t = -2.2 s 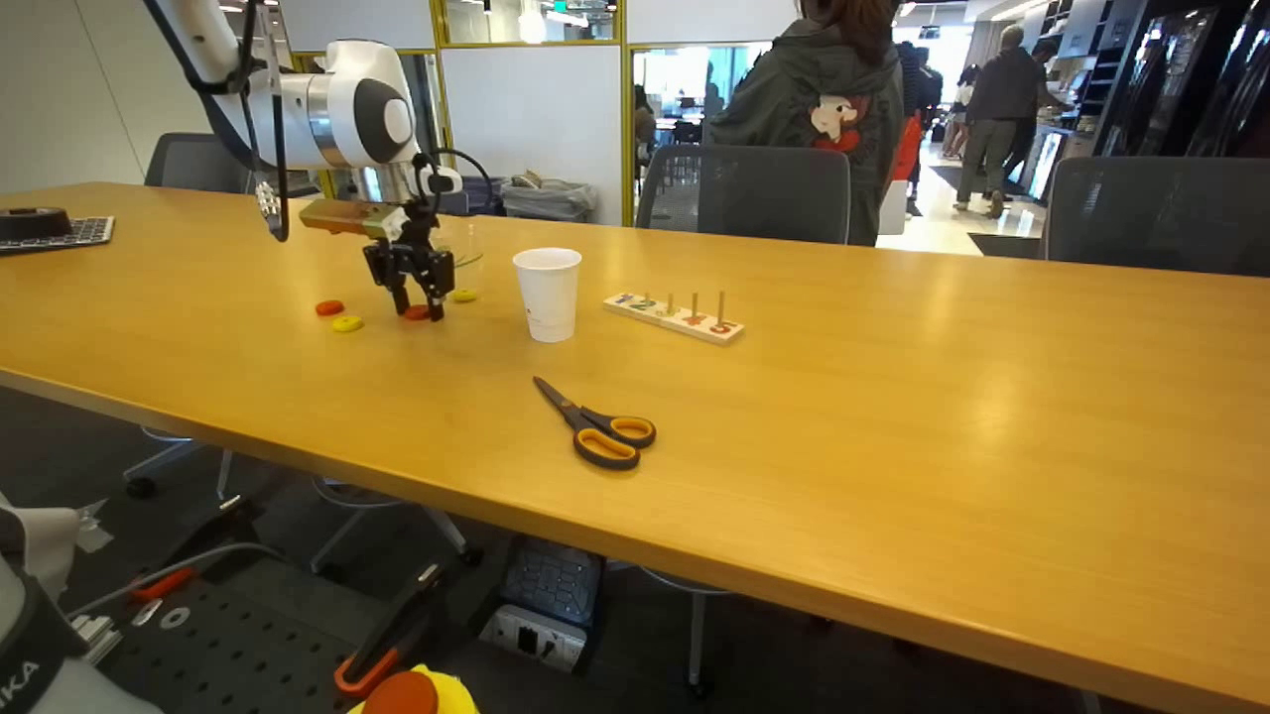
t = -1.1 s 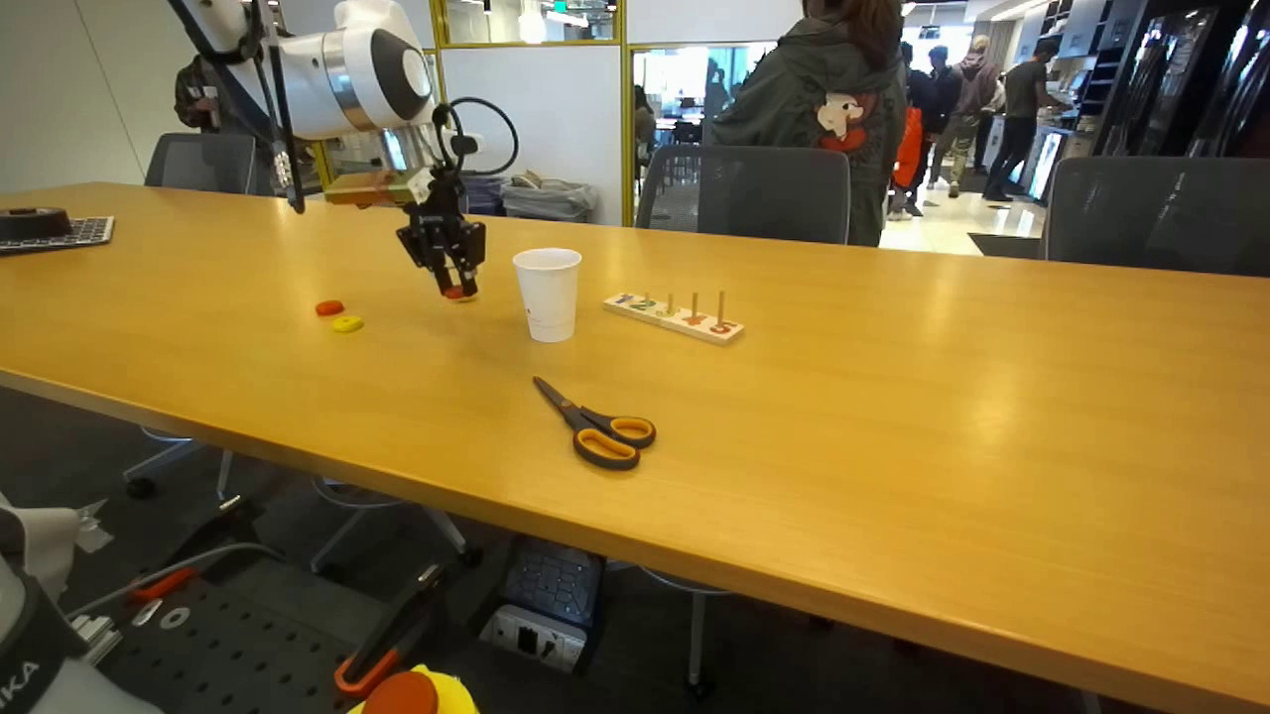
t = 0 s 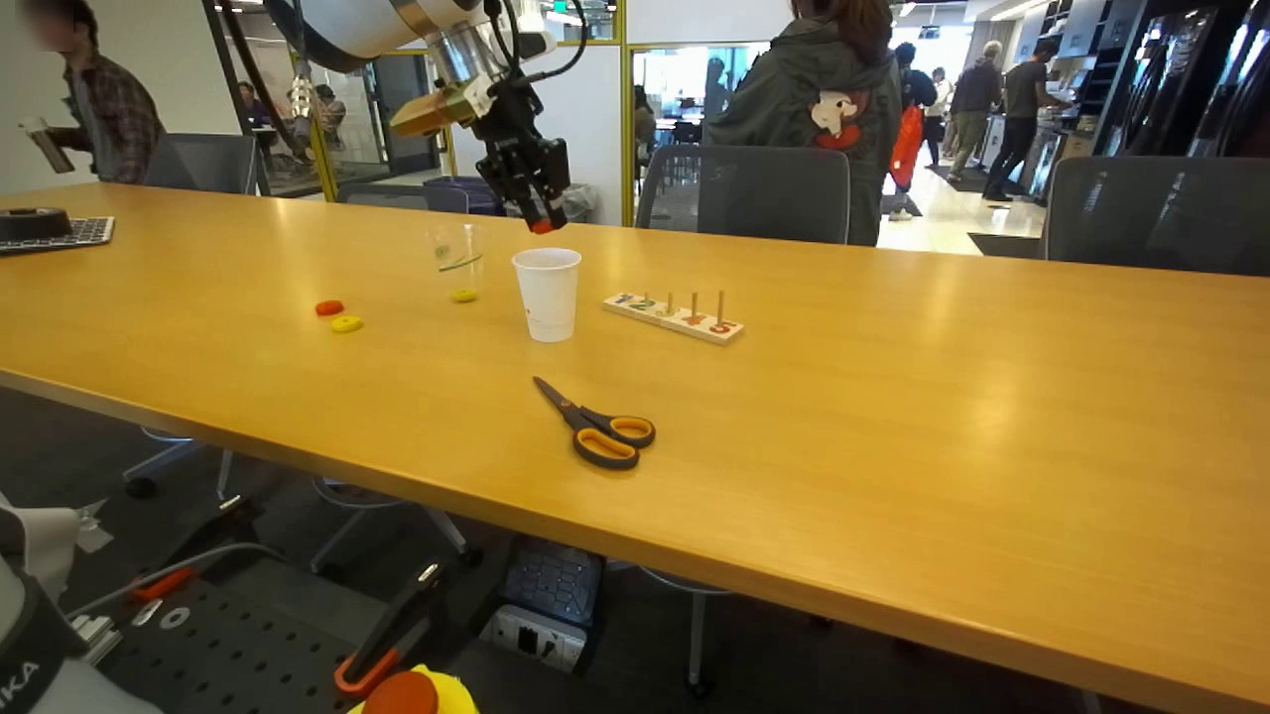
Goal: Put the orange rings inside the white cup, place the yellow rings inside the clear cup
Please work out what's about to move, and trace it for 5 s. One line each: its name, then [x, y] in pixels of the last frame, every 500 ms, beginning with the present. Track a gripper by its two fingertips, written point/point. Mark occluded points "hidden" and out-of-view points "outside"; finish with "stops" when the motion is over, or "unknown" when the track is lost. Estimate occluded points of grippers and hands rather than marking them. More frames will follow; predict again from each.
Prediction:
orange ring: [542, 226] [541, 247] [536, 260] hidden hidden hidden hidden hidden hidden hidden hidden
gripper: [560, 226]/[539, 229] [560, 246]/[539, 248] [554, 253]/[524, 253] [493, 238]/[441, 242] [373, 266]/[306, 271] [352, 295]/[280, 300] [359, 315]/[289, 321] [366, 317]/[298, 322] [374, 318]/[308, 323] [378, 323]/[313, 327] [375, 322]/[338, 327]

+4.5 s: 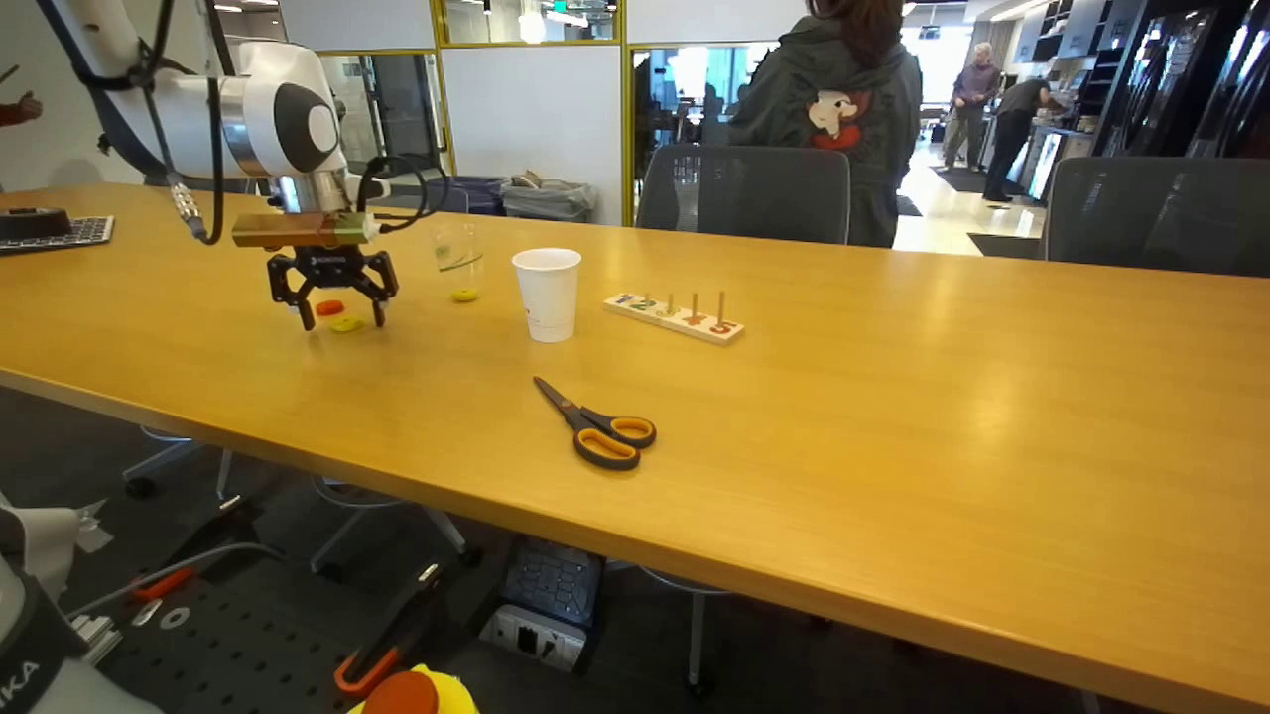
yellow ring: [345, 323] [353, 323] [359, 308] [367, 254] [396, 211] [431, 213] [446, 235] [454, 262] [463, 288] stops
gripper: [378, 323]/[313, 328] [374, 322]/[340, 326] [381, 322]/[353, 327] [384, 250]/[356, 256] [412, 208]/[386, 215] [448, 209]/[423, 217] [469, 222]/[437, 231] [475, 208]/[420, 221] [376, 206]/[318, 215] [296, 251]/[235, 253] [313, 293]/[257, 290]

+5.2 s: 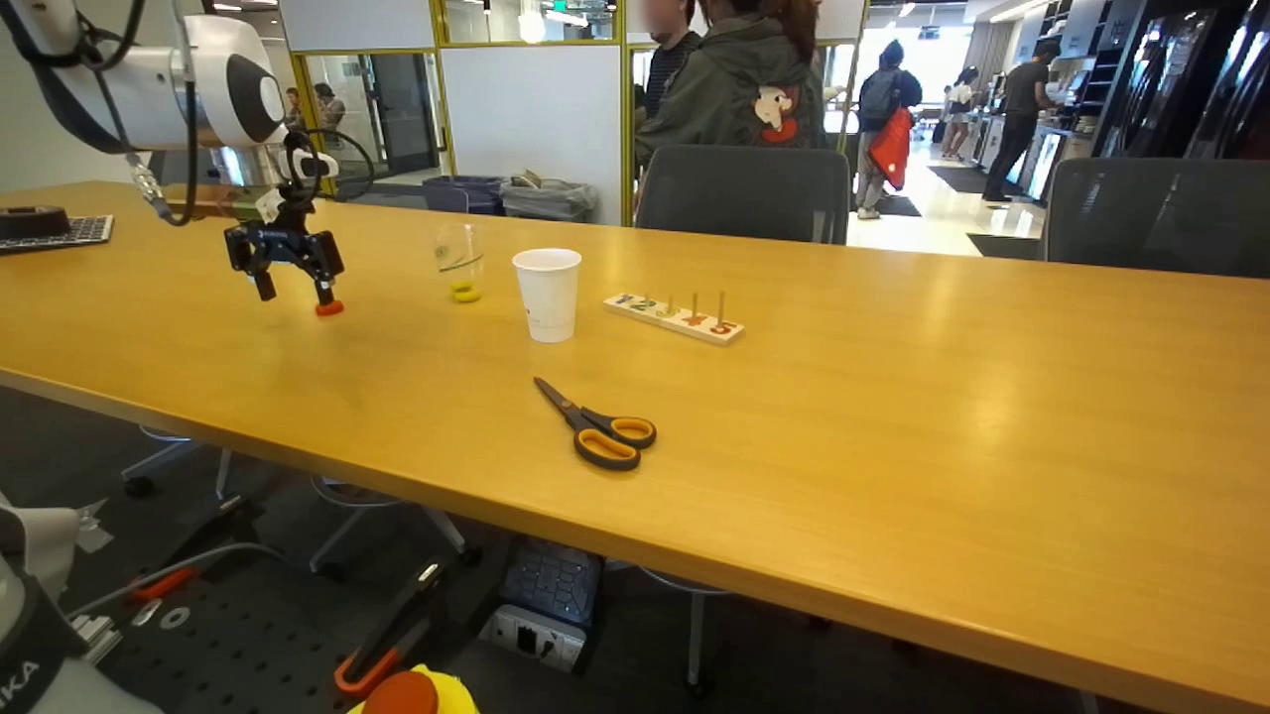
orange ring: [329, 307] [329, 307] [329, 307] [329, 307] [331, 308] [335, 311] [376, 254] [465, 197] [523, 206] [535, 231] [539, 246]
gripper: [326, 302]/[271, 298] [343, 304]/[291, 300] [345, 306]/[293, 303] [351, 308]/[300, 306] [351, 309]/[311, 307] [346, 307]/[323, 309] [393, 255]/[370, 261] [481, 184]/[458, 191] [549, 204]/[523, 210] [551, 235]/[525, 237] [556, 249]/[530, 250]

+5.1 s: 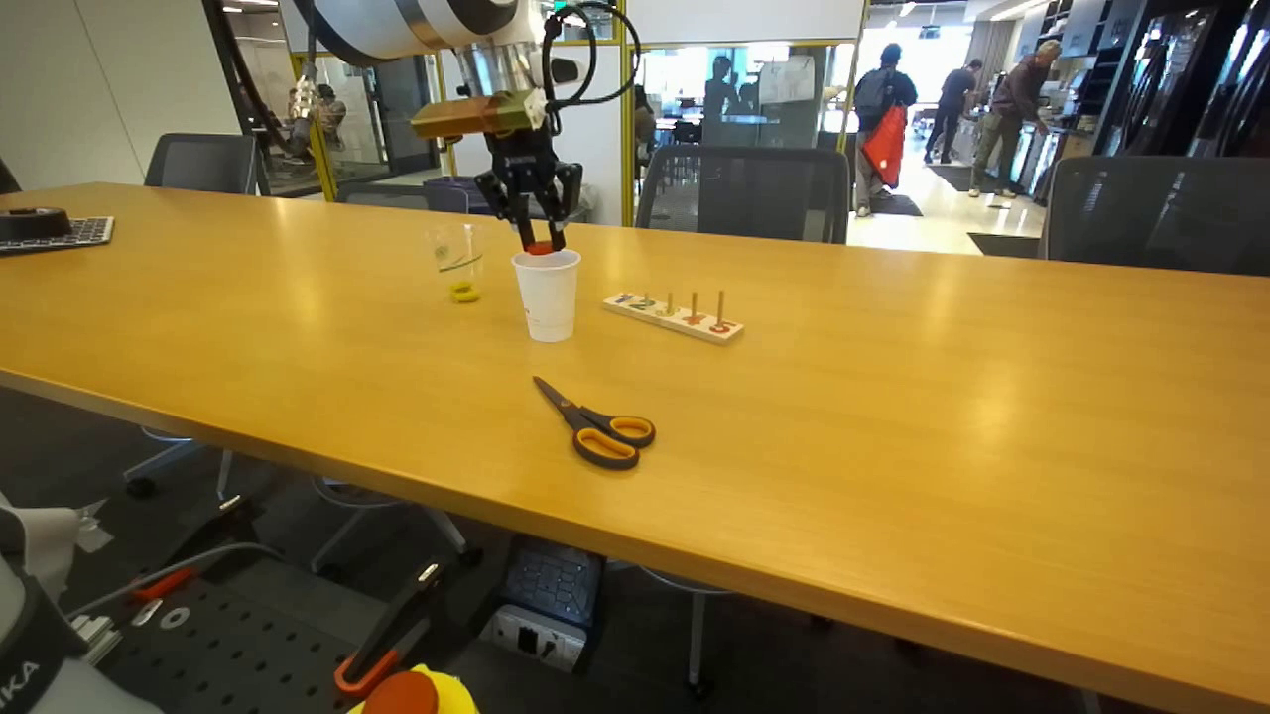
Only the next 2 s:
gripper: [559, 249]/[533, 250] [577, 247]/[528, 248] [557, 190]/[492, 197] [473, 109]/[394, 127] outside

